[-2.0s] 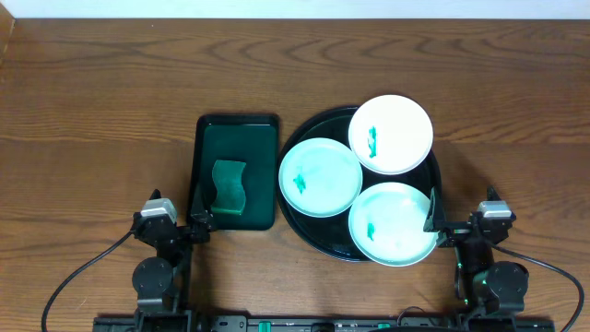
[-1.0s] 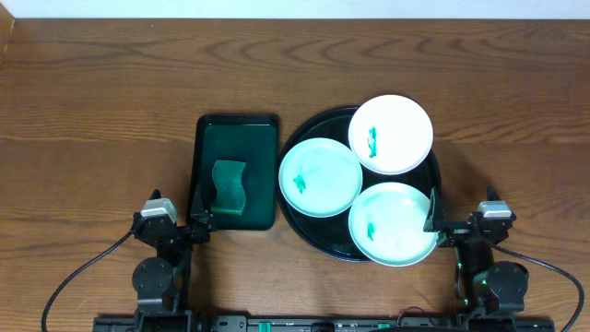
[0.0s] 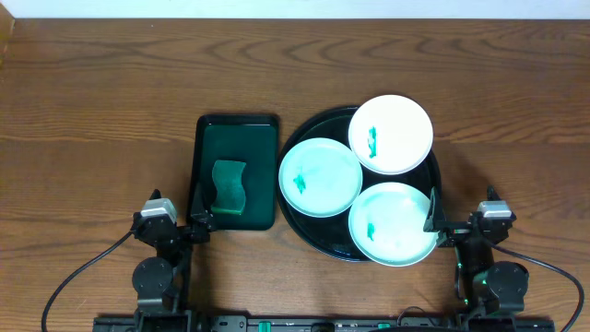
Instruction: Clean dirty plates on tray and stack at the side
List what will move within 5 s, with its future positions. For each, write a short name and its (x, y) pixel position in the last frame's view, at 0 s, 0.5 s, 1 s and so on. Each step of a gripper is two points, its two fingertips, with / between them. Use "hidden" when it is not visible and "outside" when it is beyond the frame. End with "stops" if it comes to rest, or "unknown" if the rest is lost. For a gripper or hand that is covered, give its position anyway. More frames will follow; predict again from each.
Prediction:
robot's left gripper: (159, 191)/(198, 187) (159, 191)/(198, 187) (159, 191)/(198, 187) (159, 191)/(198, 187) (151, 193)/(192, 186) (149, 193)/(190, 186) (154, 194)/(196, 189) (147, 161)/(193, 156) (180, 163)/(208, 157) (196, 175)/(203, 173) (193, 172)/(204, 169)
robot's right gripper: (434, 189)/(485, 188) (434, 189)/(485, 188) (434, 189)/(485, 188) (435, 189)/(486, 188) (435, 189)/(486, 188) (436, 189)/(487, 188) (434, 192)/(484, 193) (434, 164)/(485, 163) (417, 158)/(439, 160) (383, 170)/(399, 170) (378, 168)/(389, 169)

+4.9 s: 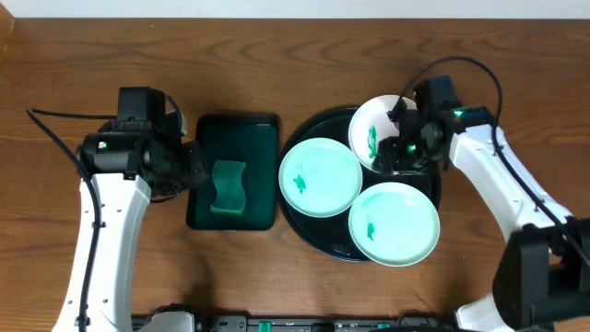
robot's left gripper: (193, 172)/(203, 170) (193, 171)/(204, 168) (193, 172)/(204, 168) (190, 172)/(202, 168) (189, 172)/(202, 168) (189, 172)/(202, 169) (191, 178)/(204, 174) (193, 178)/(210, 173) (216, 181)/(230, 178) (218, 183)/(233, 180) (221, 183)/(237, 180)
robot's right gripper: (375, 167)/(392, 167) (366, 172)/(377, 172) (357, 171)/(368, 170) (358, 176)/(361, 175) stops

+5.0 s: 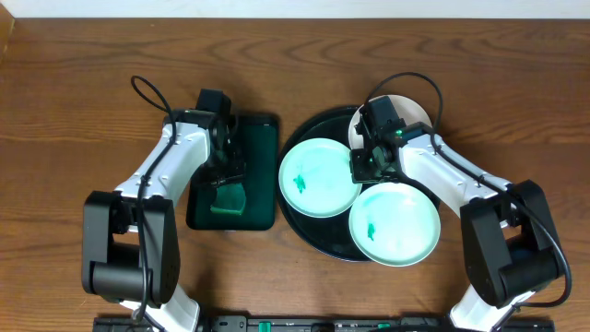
green sponge: (229, 187) (228, 187) (226, 179) (218, 149) (219, 158) (220, 175) (220, 155) (224, 140) (254, 139) (279, 148) (290, 159)
robot's left gripper: (221, 183)/(237, 180) (224, 187)/(238, 185) (228, 179)/(230, 179) (214, 144)/(217, 144) (217, 152)/(219, 152) (219, 176)/(221, 176) (217, 144)/(220, 144) (222, 131)/(224, 131) (252, 131)/(255, 130) (294, 150)/(296, 150) (298, 164)/(301, 163)

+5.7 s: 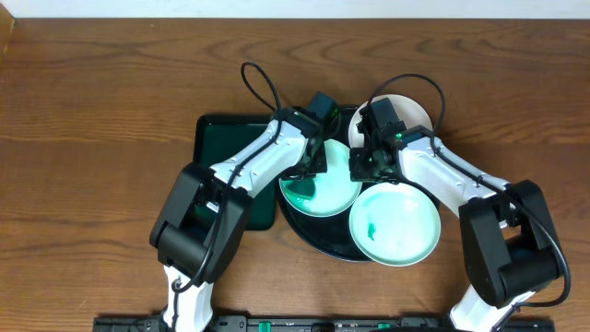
green sponge: (305, 175) (311, 173) (315, 162) (309, 167) (301, 175) (304, 172) (304, 165) (312, 169) (323, 163) (311, 156) (302, 164)
robot's left gripper: (303, 173)/(305, 173) (310, 173)/(312, 173) (325, 165)/(327, 165) (301, 164)/(303, 164) (304, 175)/(306, 175) (317, 176)/(319, 175) (302, 161)/(305, 161) (310, 176)/(313, 176) (328, 169)/(330, 169) (308, 153)/(310, 153) (301, 163)/(303, 163)

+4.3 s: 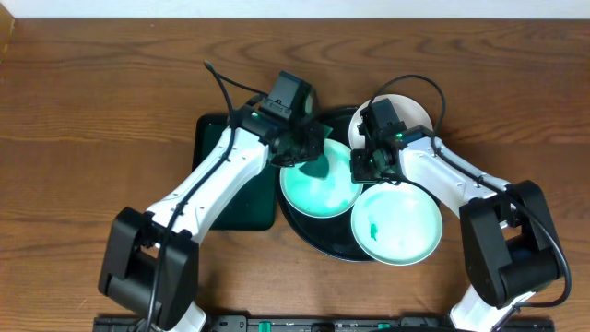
green sponge: (315, 153) (304, 161) (304, 170) (323, 169) (307, 159) (301, 171) (309, 164) (250, 158) (230, 171) (226, 184) (225, 184)
robot's left gripper: (317, 149)/(319, 149) (303, 158)/(306, 157) (305, 170)/(307, 170) (331, 170)/(333, 170) (306, 151)/(308, 151) (301, 173)/(303, 173) (323, 169)/(325, 169) (242, 154)/(245, 154) (227, 168)/(229, 168) (214, 172)/(236, 168) (179, 125)/(216, 115)

